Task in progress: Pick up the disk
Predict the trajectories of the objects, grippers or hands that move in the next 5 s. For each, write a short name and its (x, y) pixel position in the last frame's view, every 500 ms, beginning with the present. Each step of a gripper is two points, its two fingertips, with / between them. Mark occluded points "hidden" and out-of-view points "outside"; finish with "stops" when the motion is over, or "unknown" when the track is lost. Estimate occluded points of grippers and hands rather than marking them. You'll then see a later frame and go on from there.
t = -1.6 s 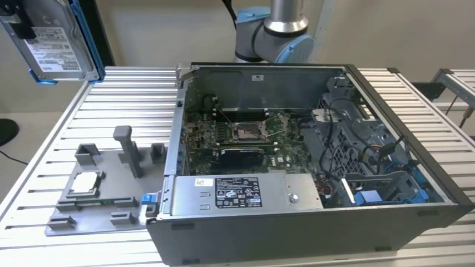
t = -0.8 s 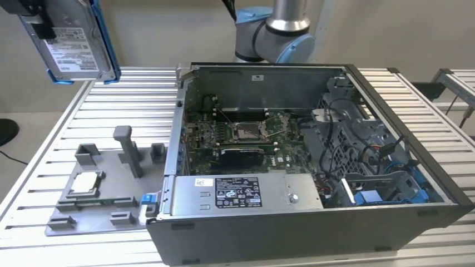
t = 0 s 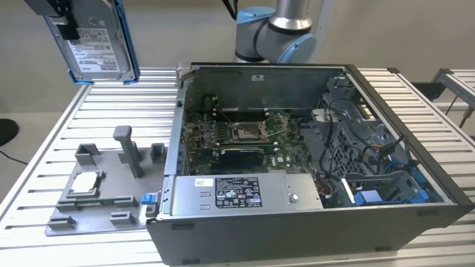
hard disk in blue caddy: (91, 39) (103, 40) (115, 41) (129, 42) (142, 43) (156, 43) (170, 43) (184, 43) (199, 43) (213, 43) (228, 44)
gripper: (81, 34)/(81, 34) (93, 36)/(93, 36) (105, 38)/(105, 38) (120, 39)/(120, 39) (134, 40)/(134, 40) (150, 41)/(150, 41) (164, 41)/(164, 41) (179, 41)/(179, 41) (194, 41)/(194, 41) (208, 42)/(208, 42) (222, 42)/(222, 42)

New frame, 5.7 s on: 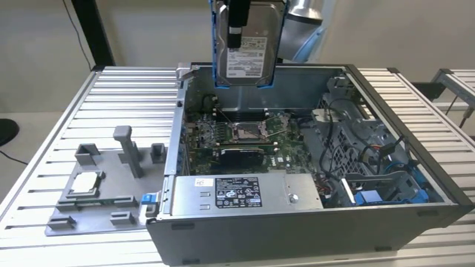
hard disk in blue caddy: (247, 45) (251, 45) (253, 47) (255, 51) (256, 55) (258, 59) (260, 63) (262, 69) (263, 73) (265, 78) (267, 84)
gripper: (242, 43)/(242, 43) (246, 43)/(246, 43) (247, 45)/(247, 45) (248, 51)/(248, 51) (250, 55)/(250, 55) (251, 59)/(251, 59) (252, 64)/(252, 64) (254, 69)/(254, 69) (256, 75)/(256, 75) (257, 80)/(257, 80) (259, 86)/(259, 86)

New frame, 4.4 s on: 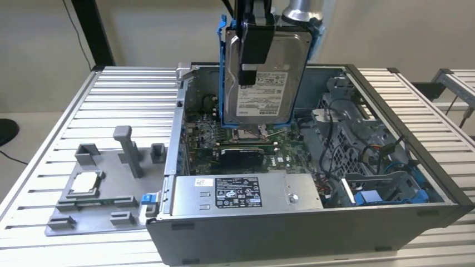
hard disk in blue caddy: (265, 77) (267, 83) (268, 88) (270, 94) (273, 100) (276, 105) (281, 106) (286, 108) (297, 109) (316, 110) (335, 111)
gripper: (257, 79)/(257, 79) (259, 85)/(259, 85) (261, 91)/(261, 91) (263, 97)/(263, 97) (264, 102)/(264, 102) (266, 108)/(266, 108) (267, 111)/(267, 111) (271, 111)/(271, 111) (288, 111)/(288, 111) (306, 112)/(306, 112) (324, 113)/(324, 113)

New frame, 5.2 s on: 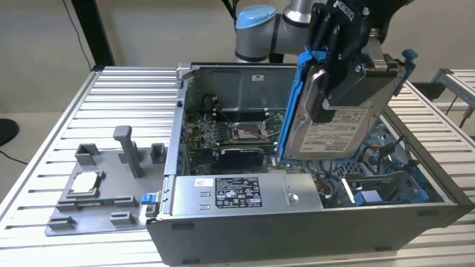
hard disk in blue caddy: (343, 111) (363, 113) (381, 114) (396, 116) (412, 119) (421, 121) (429, 124) (428, 129) (425, 134) (422, 139) (420, 142)
gripper: (331, 113)/(331, 113) (347, 115)/(347, 115) (369, 116)/(369, 116) (385, 118)/(385, 118) (401, 119)/(401, 119) (415, 121)/(415, 121) (419, 125)/(419, 125) (415, 130)/(415, 130) (412, 134)/(412, 134) (410, 137)/(410, 137) (408, 140)/(408, 140)

